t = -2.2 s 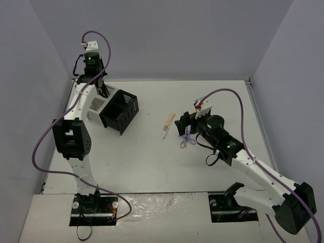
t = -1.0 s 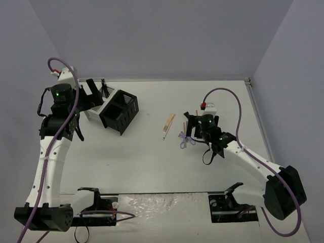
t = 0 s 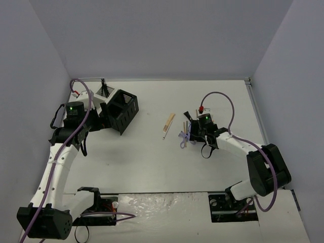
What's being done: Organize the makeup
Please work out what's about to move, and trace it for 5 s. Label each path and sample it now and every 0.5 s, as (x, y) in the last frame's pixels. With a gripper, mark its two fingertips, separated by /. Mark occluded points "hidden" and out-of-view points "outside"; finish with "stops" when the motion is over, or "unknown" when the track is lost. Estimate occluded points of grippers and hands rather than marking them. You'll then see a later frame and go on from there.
purple eyelash curler: (186, 139) (186, 139) (182, 138) (178, 136) (173, 129) (168, 124) (168, 123) (168, 122) (166, 122) (153, 120) (113, 103)
robot's left gripper: (94, 123)/(113, 119) (94, 123)/(113, 119) (95, 123)/(114, 120) (98, 122)/(116, 120) (121, 127)/(138, 128) (143, 127)/(158, 128) (154, 124)/(166, 125) (161, 123)/(167, 124) (164, 123)/(166, 123) (153, 120)/(154, 120) (109, 99)/(110, 99)
robot's right gripper: (191, 137)/(200, 137) (186, 140)/(195, 140) (184, 141)/(189, 140) (182, 141)/(185, 140) (176, 136)/(180, 135) (172, 130)/(176, 130) (170, 128)/(173, 128) (168, 128)/(171, 128) (168, 128)/(170, 128) (166, 128)/(180, 129) (180, 123)/(196, 123)

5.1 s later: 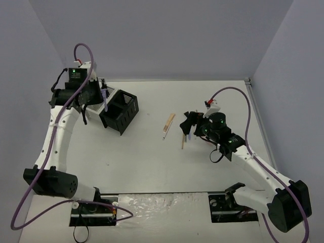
purple eyelash curler: (105, 99) (91, 104) (90, 106) (92, 107) (95, 105) (96, 105) hidden hidden hidden hidden hidden
pale pink makeup stick: (207, 141) hidden hidden hidden hidden hidden hidden hidden hidden (202, 142) (185, 139)
robot's left gripper: (101, 99)/(102, 99) (86, 106)/(87, 106) (87, 105)/(89, 105) (90, 105)/(91, 105) (91, 105)/(95, 105) (86, 98)/(99, 96) (85, 106)/(106, 104) (89, 119)/(109, 117) (90, 119)/(110, 117) (91, 119)/(111, 117) (116, 119)/(133, 118)
robot's right gripper: (180, 124)/(196, 124) (182, 127)/(198, 126) (183, 130)/(199, 129) (182, 131)/(198, 130) (182, 131)/(198, 130) (184, 131)/(200, 130) (191, 135)/(206, 136) (197, 134)/(208, 134) (199, 136)/(207, 136) (198, 139)/(201, 139) (176, 134)/(178, 133)

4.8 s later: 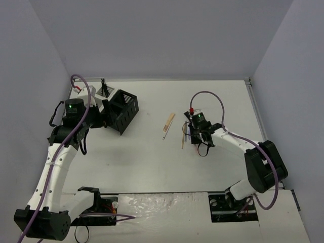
pale pink makeup stick: (196, 144) (173, 133) (164, 129) (162, 129) (161, 129) (113, 101) (92, 98) (95, 103) hidden (96, 105) (96, 105)
gray makeup pencil: (186, 132) hidden hidden hidden hidden hidden hidden (186, 132) (186, 132) (186, 132) (179, 132)
robot's left gripper: (97, 118)/(116, 116) (134, 122)/(150, 122) (153, 125)/(163, 126) (162, 124)/(165, 124) (161, 125)/(163, 125) (115, 94)/(117, 93) (87, 87)/(89, 87) (83, 93)/(93, 90) (72, 97)/(92, 91) (88, 124)/(108, 122) (88, 124)/(108, 121)
robot's right gripper: (192, 141)/(194, 140) (166, 129)/(168, 128) (161, 129)/(162, 128) (160, 130)/(162, 128) (157, 132)/(166, 125) (163, 131)/(180, 121) (171, 133)/(188, 124) (174, 133)/(191, 126) (187, 128)/(194, 128) (187, 127)/(191, 127) (187, 129)/(191, 129)

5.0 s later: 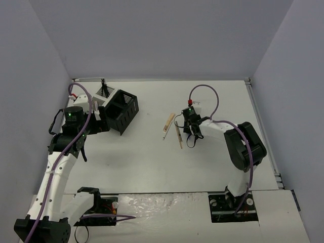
lavender makeup stick: (190, 132) (190, 132) (171, 121) (163, 122) (162, 123) (138, 113) (103, 98) (95, 100) (98, 104) stops
robot's left gripper: (88, 124)/(108, 121) (90, 124)/(110, 122) (118, 119)/(135, 118) (145, 119)/(158, 119) (157, 119)/(161, 119) (159, 118)/(160, 118) (107, 87)/(108, 86) (85, 93)/(87, 92) (80, 94)/(92, 90) (74, 100)/(93, 93) (85, 127)/(104, 122)
robot's right gripper: (187, 129)/(191, 129) (188, 127)/(190, 128) (166, 119)/(168, 118) (159, 124)/(161, 122) (158, 124)/(160, 123) (154, 129)/(165, 120) (165, 125)/(182, 116) (171, 129)/(188, 121) (172, 130)/(190, 123) (178, 133)/(193, 130) (179, 134)/(186, 133)

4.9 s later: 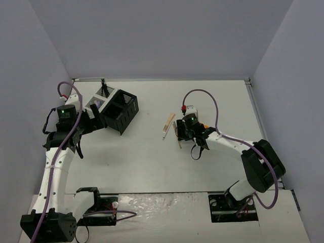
gray makeup pencil: (178, 132) (178, 132) (179, 132) (182, 132) (171, 129) (166, 127) (165, 125) (137, 96) (123, 95) hidden hidden
robot's left gripper: (85, 126)/(104, 120) (86, 127)/(105, 122) (87, 127)/(106, 122) (94, 124)/(112, 119) (135, 118)/(151, 116) (157, 115)/(167, 115) (165, 115)/(167, 115) (133, 83)/(134, 83) (122, 80)/(123, 80) (117, 86)/(129, 86) (101, 82)/(122, 80)
robot's right gripper: (179, 134)/(188, 133) (178, 135)/(183, 134) (180, 134)/(183, 134) (184, 134)/(185, 134) (170, 130)/(171, 129) (165, 129)/(167, 128) (162, 130)/(170, 124) (168, 131)/(184, 125) (171, 135)/(187, 129) (171, 139)/(186, 134) (177, 142)/(186, 140)

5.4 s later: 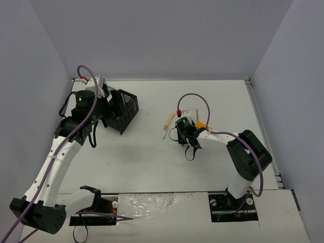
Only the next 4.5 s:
long tan makeup pencil: (180, 134) (177, 128) (170, 118) (168, 119) (148, 102) (124, 90) (123, 98) stops
robot's left gripper: (106, 108)/(125, 106) (138, 119)/(156, 119) (158, 110)/(173, 109) (171, 109)/(172, 109) (152, 85)/(153, 85) (123, 79)/(124, 79) (113, 87)/(129, 86) (91, 82)/(113, 80) (89, 115)/(111, 114) (98, 116)/(118, 114)
robot's right gripper: (181, 139)/(182, 139) (177, 132)/(178, 132) (170, 125)/(171, 125) (169, 125)/(170, 124) (170, 127)/(186, 121) (177, 128)/(194, 124) (189, 131)/(205, 131) (191, 138)/(198, 139) (191, 135)/(196, 135) (192, 134)/(193, 134)

